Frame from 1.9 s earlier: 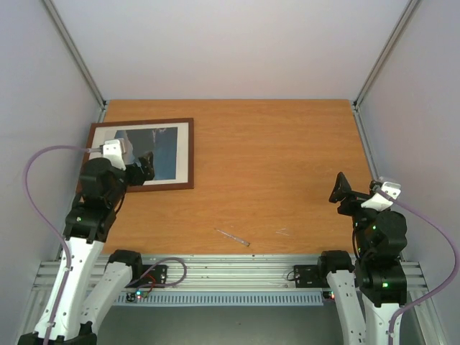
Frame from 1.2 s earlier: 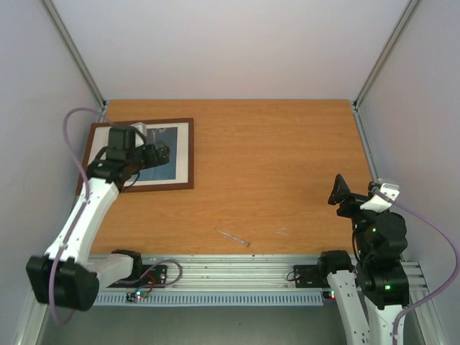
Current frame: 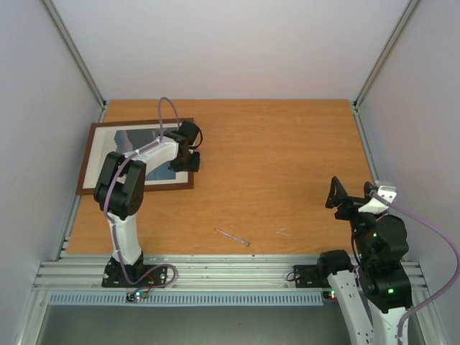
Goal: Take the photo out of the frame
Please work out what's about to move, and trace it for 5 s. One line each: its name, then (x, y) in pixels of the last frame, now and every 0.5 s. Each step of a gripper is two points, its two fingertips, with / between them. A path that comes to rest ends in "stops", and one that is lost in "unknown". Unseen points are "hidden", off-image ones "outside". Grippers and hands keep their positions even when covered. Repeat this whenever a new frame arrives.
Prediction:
wooden picture frame with photo: (139, 155) (145, 155) (167, 153) (203, 153) (215, 154) (216, 155) (216, 155) (218, 155) (227, 155) (243, 157) (250, 159)
robot's left gripper: (187, 167)/(197, 167) (195, 167)/(201, 168) (215, 173)/(220, 174) (239, 188)/(243, 191) (240, 196)/(243, 200) (214, 179)/(233, 187) (187, 189)/(207, 185) (195, 189)/(206, 185) (201, 185)/(208, 183) (210, 175)/(216, 174) (208, 170)/(213, 171)
robot's right gripper: (331, 181)/(367, 178) (331, 182)/(367, 178) (331, 182)/(367, 179) (331, 182)/(367, 179) (330, 182)/(366, 178) (328, 182)/(364, 178) (327, 182)/(362, 177) (326, 182)/(362, 177) (306, 182)/(336, 172) (281, 182)/(303, 168) (247, 199)/(261, 175)

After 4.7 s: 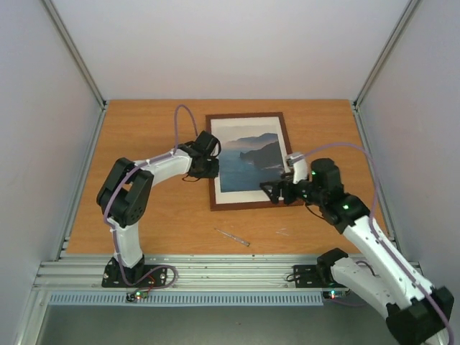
wooden picture frame with photo: (250, 159) (250, 160) (250, 161) (251, 161) (252, 163) (249, 163) (245, 163) (240, 162) (241, 157) (239, 151) (223, 133)
robot's left gripper: (210, 171)/(215, 171) (207, 170)/(215, 171) (207, 182)/(217, 183) (210, 183)/(215, 184) (209, 184)/(214, 184) (207, 181)/(212, 181) (201, 181)/(206, 181) (195, 182)/(200, 181) (185, 173)/(193, 170) (141, 160)/(169, 153) (115, 159)/(148, 156)
robot's right gripper: (261, 190)/(279, 171) (243, 203)/(255, 178) (239, 213)/(244, 186) (238, 221)/(239, 194) (239, 221)/(239, 196) (237, 217)/(236, 194) (238, 207)/(238, 189) (238, 200)/(238, 193) (239, 192)/(239, 187) (236, 182)/(238, 177) (228, 168)/(231, 164)

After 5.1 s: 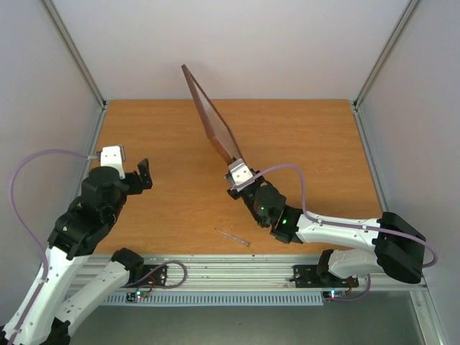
wooden picture frame with photo: (218, 128) (223, 129) (234, 135) (229, 143) (231, 152) (232, 156) stops
robot's left gripper: (114, 162)/(148, 160) (114, 164)/(147, 162) (113, 165)/(147, 163) (117, 164)/(150, 163) (119, 164)/(152, 163) (121, 164)/(154, 163) (137, 172)/(166, 168) (152, 184)/(179, 177) (165, 190)/(189, 182) (177, 190)/(200, 183) (187, 187)/(209, 180)
robot's right gripper: (228, 162)/(231, 159) (238, 156)/(242, 154) (252, 161)/(256, 161) (250, 170)/(253, 170) (250, 179)/(256, 180) (247, 181)/(257, 183) (241, 183)/(257, 187) (239, 197)/(259, 198) (248, 185)/(272, 180) (274, 166)/(297, 165) (269, 169)/(289, 167)

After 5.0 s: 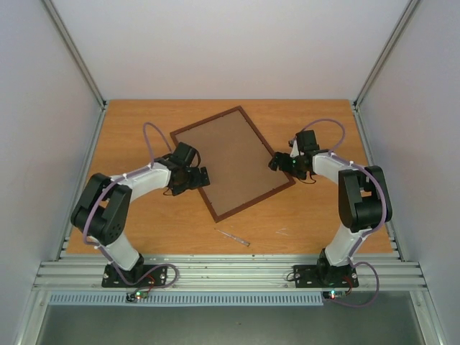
thin clear-handled screwdriver: (234, 238) (234, 238) (234, 238) (234, 238) (234, 238) (234, 238) (234, 238) (234, 238) (226, 230) (217, 214) (216, 207)
robot's left gripper: (187, 187)/(210, 180) (192, 179)/(215, 174) (194, 172)/(217, 168) (184, 177)/(206, 170) (171, 191)/(193, 181) (165, 204)/(187, 194) (168, 209)/(189, 199) (172, 212)/(193, 201) (181, 209)/(198, 198) (192, 196)/(202, 187) (207, 191)/(212, 188)
robot's right gripper: (269, 169)/(289, 167) (266, 180)/(285, 178) (265, 191)/(284, 188) (262, 194)/(282, 185) (247, 225)/(259, 208) (238, 247)/(243, 231) (241, 245)/(243, 237) (240, 242)/(241, 239) (232, 240)/(233, 237) (223, 226)/(224, 223) (219, 219)/(220, 217)

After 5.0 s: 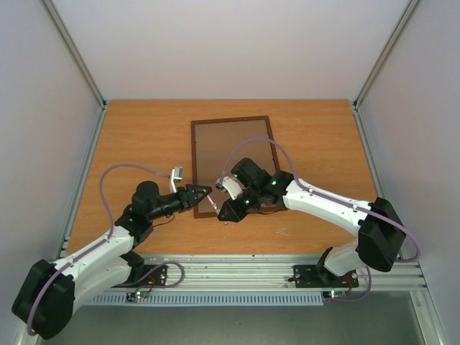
thin clear-handled screwdriver: (216, 207) (216, 203) (216, 203) (211, 197) (207, 191) (205, 188) (203, 186) (211, 187) (226, 189) (230, 192) (232, 195)
robot's left gripper: (209, 191)/(213, 188) (212, 190)/(213, 189) (214, 190)/(214, 190) (207, 184)/(207, 184) (198, 178)/(198, 177) (197, 176)/(197, 176) (195, 175)/(195, 175) (191, 182)/(193, 178) (182, 192)/(193, 187) (188, 199)/(203, 197) (195, 204)/(201, 204)
robot's right gripper: (219, 219)/(220, 217) (219, 216)/(220, 213) (218, 215)/(219, 213) (220, 213)/(225, 202) (212, 200)/(219, 187) (204, 192)/(208, 185) (203, 188)/(205, 186) (209, 190)/(210, 187) (229, 191)/(231, 189) (233, 194)/(234, 191) (235, 198)/(236, 195)

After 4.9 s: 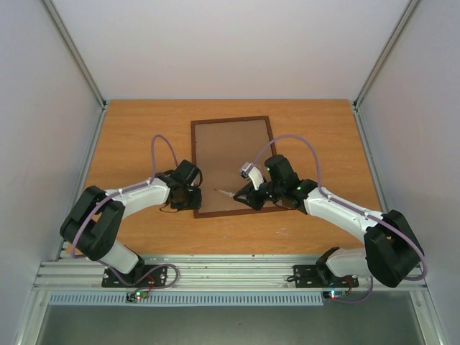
wooden picture frame with photo: (236, 165) (240, 173) (242, 186) (242, 187) (242, 187) (242, 187) (242, 187) (243, 186) (244, 183) stops
thin clear-handled screwdriver: (231, 195) (232, 197) (227, 207) (222, 212) (217, 217) (214, 218) (213, 216) (213, 215) (214, 212) stops
robot's left gripper: (194, 204)/(202, 204) (198, 212)/(201, 212) (193, 221)/(197, 221) (192, 221)/(197, 221) (191, 222)/(196, 222) (192, 223)/(197, 223) (193, 223)/(197, 223) (194, 223)/(197, 223) (197, 221)/(200, 221) (200, 221)/(203, 221) (204, 222)/(206, 222)
robot's right gripper: (235, 198)/(236, 195) (234, 200)/(235, 197) (231, 211)/(232, 208) (225, 220)/(225, 218) (219, 221)/(220, 218) (218, 221)/(218, 218) (216, 220)/(217, 217) (215, 219)/(216, 217) (213, 215)/(214, 213) stops

